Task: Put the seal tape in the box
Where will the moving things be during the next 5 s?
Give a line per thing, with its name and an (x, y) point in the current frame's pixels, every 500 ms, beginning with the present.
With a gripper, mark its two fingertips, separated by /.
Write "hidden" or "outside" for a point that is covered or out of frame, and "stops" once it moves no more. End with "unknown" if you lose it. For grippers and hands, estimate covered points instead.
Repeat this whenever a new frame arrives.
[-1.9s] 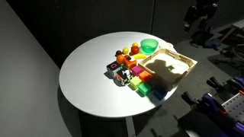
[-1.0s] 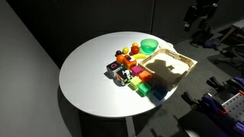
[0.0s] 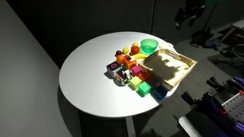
black robot gripper: (178, 30)/(190, 26) (175, 30)/(188, 26) (176, 32)/(187, 29) (177, 33)/(186, 29) (177, 32)/(185, 28) (177, 36)/(184, 31) (177, 39)/(181, 35) (174, 43)/(177, 38) (173, 46)/(174, 41) (172, 48)/(173, 43) (172, 50)/(172, 44)

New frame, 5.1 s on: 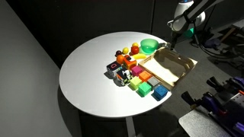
white seal tape roll: (166, 46) (166, 46) (166, 46) (166, 46) (166, 46) (167, 46) (169, 44) (170, 40) (169, 35) (171, 36) (174, 38)
black robot gripper: (172, 50)/(172, 44) (170, 50)/(171, 44) (169, 49)/(170, 44) (169, 50)/(170, 45) (168, 50)/(169, 45) (168, 49)/(169, 46) (168, 47)/(169, 46) (168, 43)/(169, 42) (168, 39)/(169, 37) (170, 40)/(170, 38) (174, 43)/(175, 41)

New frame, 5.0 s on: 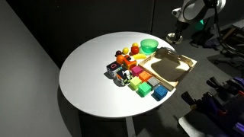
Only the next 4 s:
white seal tape roll: (174, 38) (170, 48) (167, 57) (166, 59) stops
black robot gripper: (174, 43)/(175, 41) (174, 47)/(174, 44) (174, 52)/(173, 46) (178, 50)/(176, 41) (181, 44)/(181, 35) (190, 42)/(190, 34) (198, 40)/(198, 31) (200, 34)/(203, 26) (197, 30)/(204, 25)

